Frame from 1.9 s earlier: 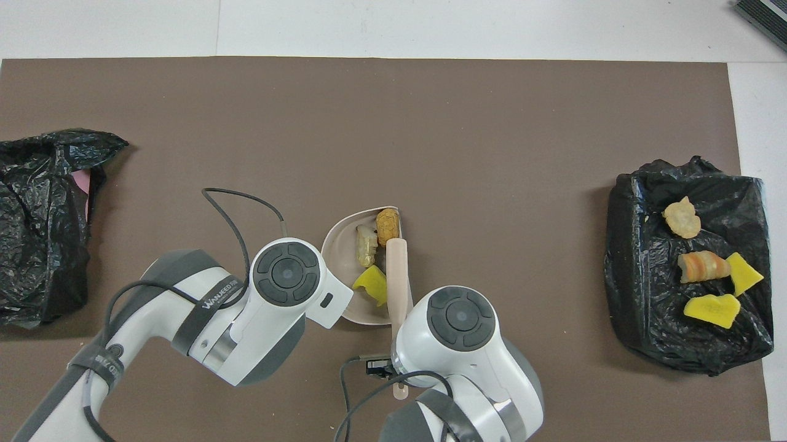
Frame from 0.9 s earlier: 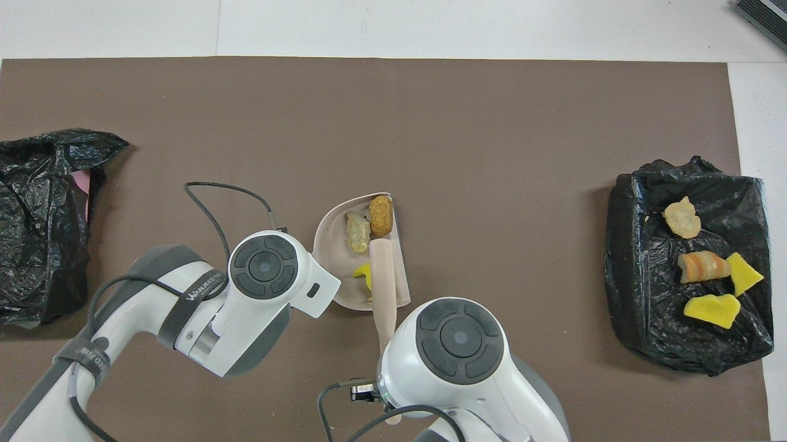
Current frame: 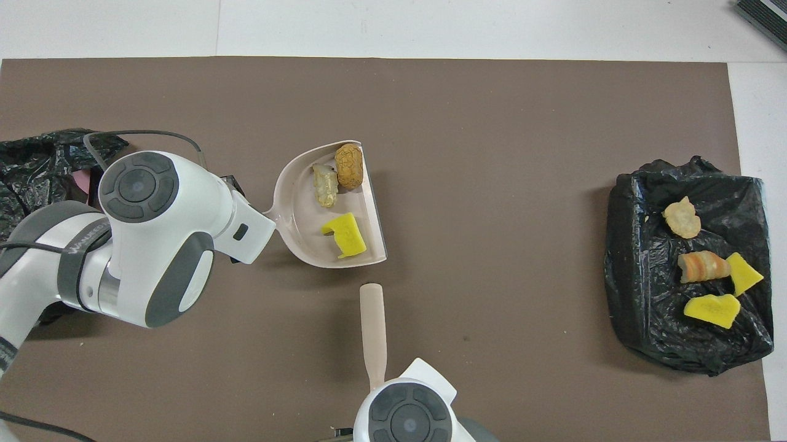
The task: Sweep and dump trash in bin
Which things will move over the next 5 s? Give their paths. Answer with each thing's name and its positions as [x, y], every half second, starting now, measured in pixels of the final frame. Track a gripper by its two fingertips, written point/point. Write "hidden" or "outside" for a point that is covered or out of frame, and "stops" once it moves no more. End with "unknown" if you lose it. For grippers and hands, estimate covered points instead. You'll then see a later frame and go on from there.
beige dustpan: [301, 206] [252, 183] [195, 183] [125, 196] [9, 206] [1, 227] hidden hidden hidden hidden hidden
beige hand brush: [375, 365] [354, 396] [340, 401] [342, 398] stops
brown nugget: [349, 166] [301, 140] [248, 140] [180, 152] [44, 157] hidden hidden [42, 184] stops
pale ridged pastry piece: [325, 185] [277, 162] [224, 163] [158, 175] [18, 183] hidden hidden [17, 197] [21, 201] stops
yellow sponge piece: [344, 235] [296, 214] [240, 217] [168, 231] [33, 244] hidden hidden hidden hidden [17, 252] [14, 263]
robot's left gripper: [245, 226]/[241, 209] [182, 208]/[179, 191] [101, 218]/[100, 200] [2, 230]/[1, 211] outside outside outside outside outside outside outside
robot's right gripper: [391, 438]/[375, 439] outside outside outside [356, 441]/[322, 441] [430, 414]/[385, 413] [563, 349]/[500, 347] [657, 273]/[584, 266] [691, 231]/[620, 223] [690, 230]/[618, 223] [706, 228]/[634, 218]

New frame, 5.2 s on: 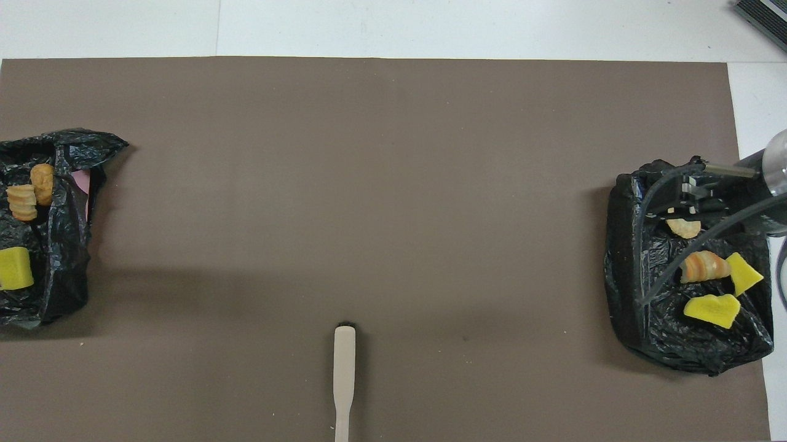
beige dustpan: hidden [2, 203] [58, 200] [121, 199] [176, 199] [297, 210] [311, 214] [347, 226] stops
robot's left gripper: outside outside outside [85, 254]/[65, 246] [179, 247]/[159, 241] [276, 253]/[258, 250] [334, 256]/[319, 254] [343, 255]/[313, 251] [291, 197]/[240, 201] [198, 168]/[141, 173] [93, 177]/[31, 179]
robot's right gripper: [717, 228]/[645, 216] [718, 227]/[647, 216] [741, 226]/[669, 213] [738, 229]/[666, 218] [732, 227]/[660, 217] [738, 227]/[666, 216] [744, 222]/[670, 211] [746, 212]/[672, 201] stops

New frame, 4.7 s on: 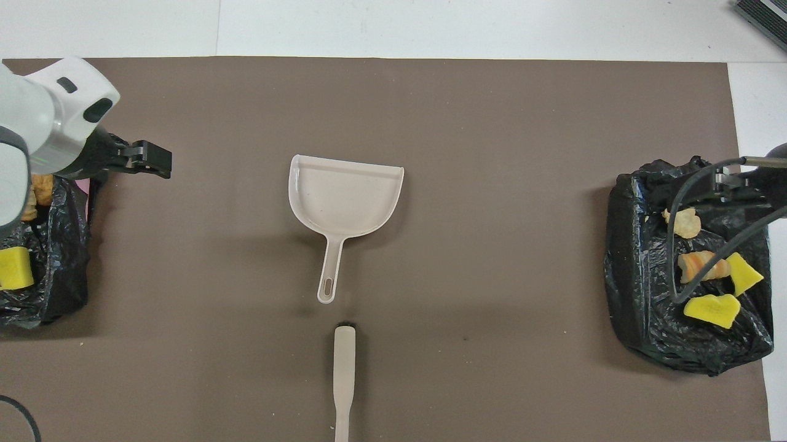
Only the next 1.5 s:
robot's left gripper: [156, 170]/[98, 174] [59, 179]/outside [55, 191]/outside [41, 213]/outside

